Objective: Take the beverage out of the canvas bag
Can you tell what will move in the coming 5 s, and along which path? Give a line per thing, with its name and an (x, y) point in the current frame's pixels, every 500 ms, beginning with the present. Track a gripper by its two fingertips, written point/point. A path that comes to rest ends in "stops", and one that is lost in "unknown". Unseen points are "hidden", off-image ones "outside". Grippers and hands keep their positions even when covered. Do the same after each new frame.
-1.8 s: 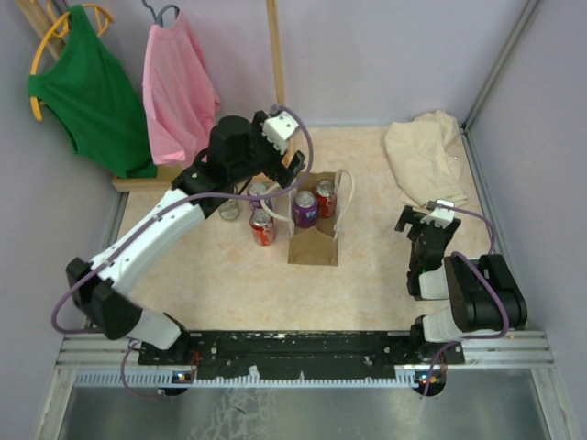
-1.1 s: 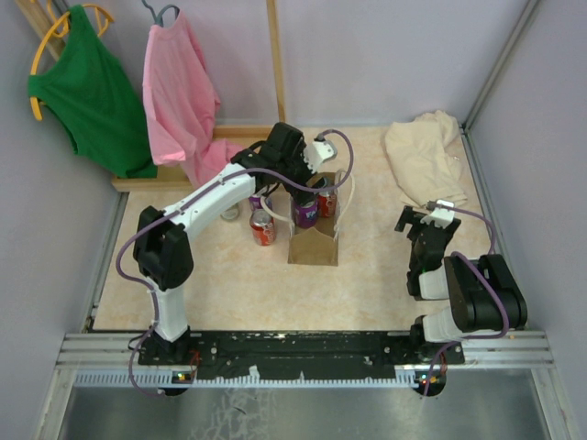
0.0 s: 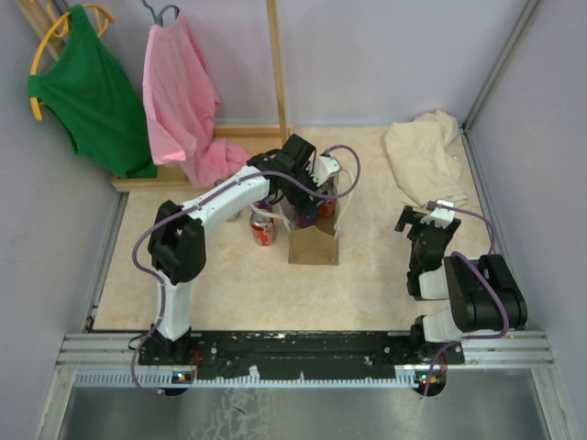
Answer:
purple soda can: (305, 209) (305, 211) (307, 211) (317, 184) (307, 164) hidden hidden (224, 223) (226, 226) stops
red cola can: (327, 198) (324, 196) (324, 194) (328, 186) stops
brown canvas bag: (314, 218) (316, 217) (319, 215) (323, 206) stops
robot's left gripper: (297, 192)/(312, 213) (300, 200)/(310, 216) (303, 198)/(314, 214) (310, 172)/(321, 189) (297, 151)/(311, 171) (235, 139)/(256, 156) (205, 203)/(228, 212) (213, 214)/(235, 220) (213, 221)/(234, 227) (213, 225)/(234, 230) (210, 215)/(239, 221)

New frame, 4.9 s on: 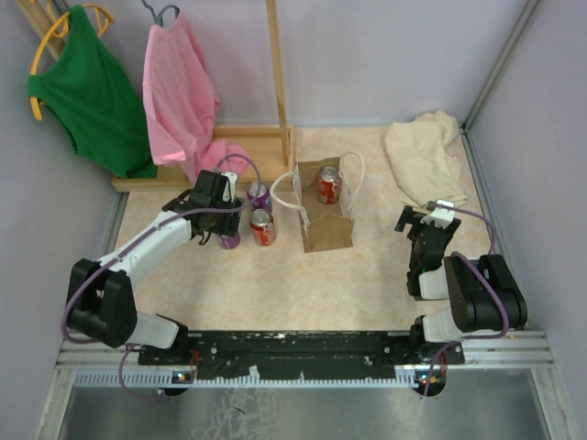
robot's left gripper: (213, 224)/(235, 229) (207, 195)/(238, 200) (250, 145)/(276, 164) (322, 165)/(328, 173) (329, 174)/(333, 179) (323, 174)/(338, 192) (319, 169)/(337, 189) (317, 163)/(337, 183) (319, 169)/(338, 188) (319, 179)/(336, 195) (320, 181)/(334, 193)

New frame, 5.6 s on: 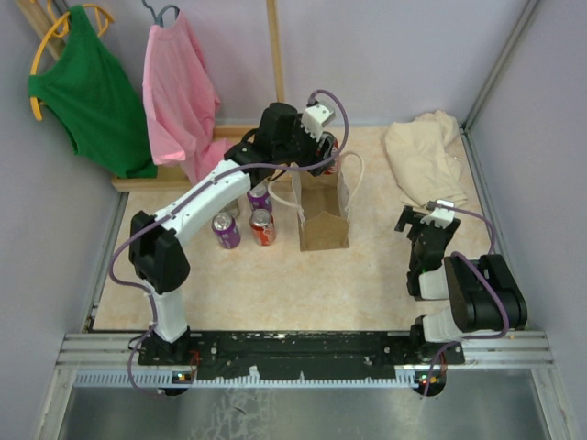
red cola can: (328, 154) (267, 158) (233, 223) (238, 253) (244, 256) stops
robot's left gripper: (318, 148)/(334, 162) (276, 150)/(296, 166) (214, 201)/(237, 212) (219, 245)/(241, 253) (231, 252)/(251, 258) (237, 252)/(257, 258) (235, 256)/(262, 263) (233, 242)/(262, 248) (208, 211)/(241, 216) (161, 194)/(195, 189) (108, 205)/(141, 189)

